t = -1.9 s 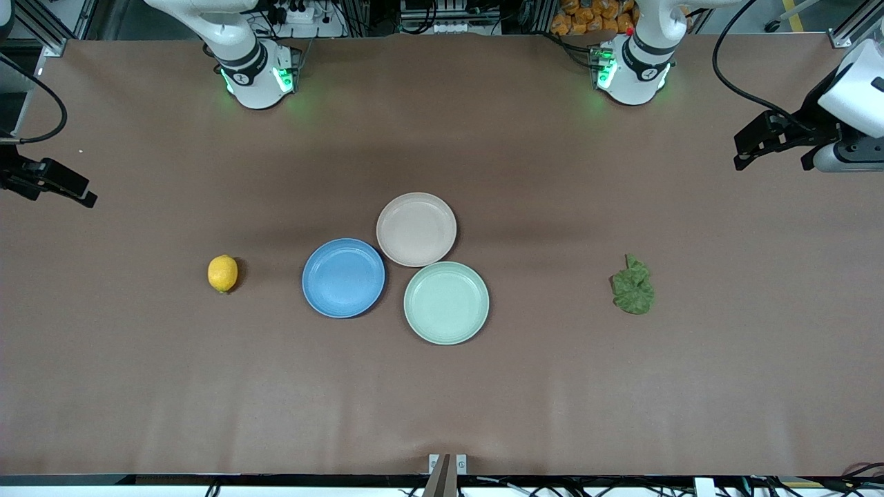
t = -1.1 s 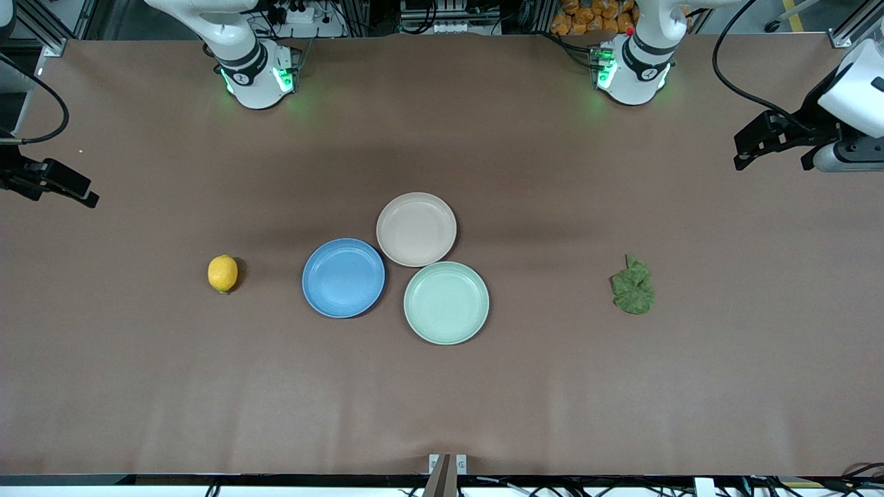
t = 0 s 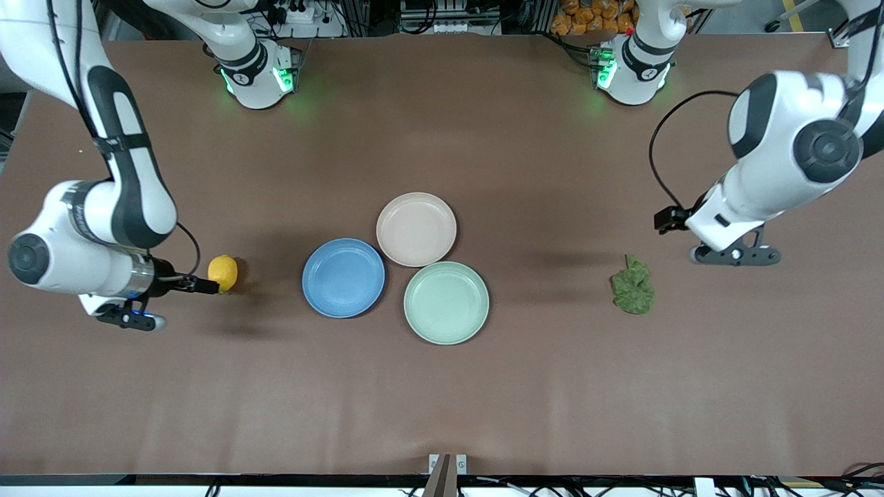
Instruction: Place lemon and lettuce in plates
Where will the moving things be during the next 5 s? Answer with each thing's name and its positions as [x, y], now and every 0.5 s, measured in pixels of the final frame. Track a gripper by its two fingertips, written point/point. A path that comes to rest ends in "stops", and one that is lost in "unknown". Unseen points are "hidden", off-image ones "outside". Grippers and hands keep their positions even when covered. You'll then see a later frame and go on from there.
yellow lemon: [222, 273] [222, 273] [222, 273] [222, 273] [218, 269] [213, 269] [219, 277] [297, 270] [345, 264] [347, 268] [349, 283]
green lettuce leaf: [633, 287] [633, 287] [633, 287] [633, 287] [633, 287] [631, 289] [634, 294] [638, 293] [618, 286] [585, 279] [546, 267]
robot's left gripper: [663, 230]/[709, 231] [643, 252]/[685, 253] [632, 262]/[673, 263] [629, 272]/[667, 275] [624, 278]/[660, 281] [627, 279]/[646, 281] [636, 286]/[637, 286] [638, 290]/[640, 290] [618, 283]/[619, 283] [584, 275]/[585, 275] [544, 260]/[546, 260]
robot's right gripper: [180, 281]/[214, 288] [195, 287]/[229, 290] [198, 284]/[231, 286] [199, 281]/[231, 284] [203, 281]/[221, 283] [198, 281]/[217, 283] [202, 293]/[222, 295] [284, 289]/[306, 288] [336, 281]/[357, 280] [333, 283]/[354, 282] [323, 286]/[356, 285]

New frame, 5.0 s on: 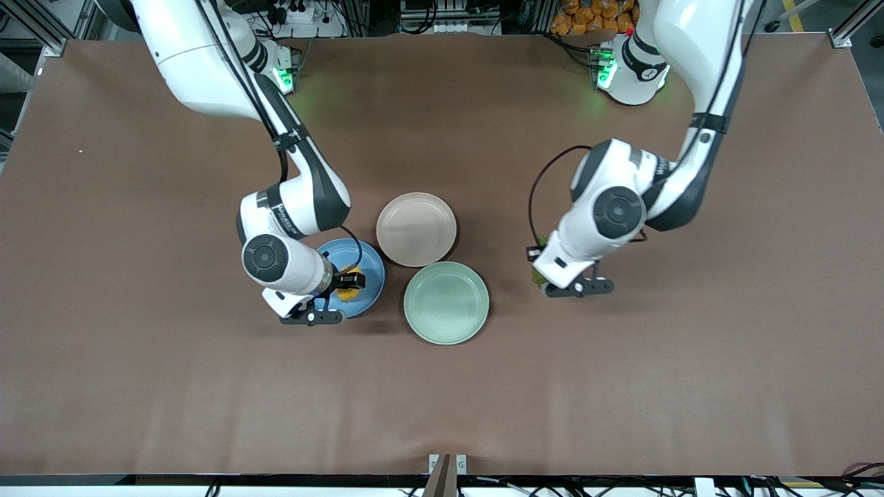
green lettuce leaf: [547, 268] [497, 243] [456, 231] [427, 225] [423, 231] stops
robot's left gripper: [545, 260]/[547, 260] [498, 233]/[500, 232] [452, 203]/[454, 203] [417, 215]/[418, 215] [400, 222]/[412, 216] [409, 229]/[445, 214] [479, 244]/[522, 233] [558, 261]/[603, 252] [650, 248]/[698, 246] [694, 220]/[747, 218] [724, 207]/[783, 204]
robot's right gripper: [324, 285]/[356, 285] [273, 293]/[315, 294] [187, 283]/[234, 282] [114, 220]/[170, 220] [85, 202]/[142, 200] [90, 194]/[146, 193] [86, 188]/[143, 188] [83, 188]/[139, 189] [80, 188]/[136, 189] stops

